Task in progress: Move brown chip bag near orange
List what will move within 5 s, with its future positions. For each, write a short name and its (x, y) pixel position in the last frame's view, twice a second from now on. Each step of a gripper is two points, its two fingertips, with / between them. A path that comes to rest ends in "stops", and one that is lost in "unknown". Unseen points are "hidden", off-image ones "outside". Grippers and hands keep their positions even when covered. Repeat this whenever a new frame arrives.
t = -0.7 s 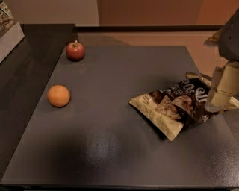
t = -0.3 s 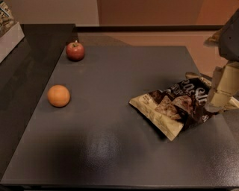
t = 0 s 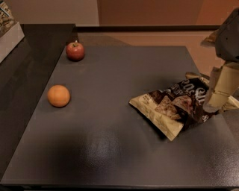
brown chip bag: (182, 105) (182, 105) (182, 105) (182, 105) (182, 105) (183, 105) (183, 104) (181, 103) (173, 100) (155, 98) (135, 96)
robot gripper: (209, 110)/(202, 44) (202, 110)/(194, 49) (201, 111)/(193, 55) (202, 111)/(195, 60) (204, 112)/(196, 65) (201, 112)/(195, 73) (199, 113)/(194, 82) (195, 106)/(193, 90) (189, 96)/(188, 88) (171, 91)/(170, 84) (151, 88)/(151, 81)

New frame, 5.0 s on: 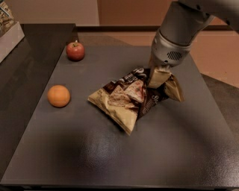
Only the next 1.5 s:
brown chip bag: (135, 96) (126, 97) (117, 98) (112, 99)
robot gripper: (151, 88)/(151, 81) (142, 89)/(142, 82) (133, 89)/(133, 82) (127, 90)/(127, 82)

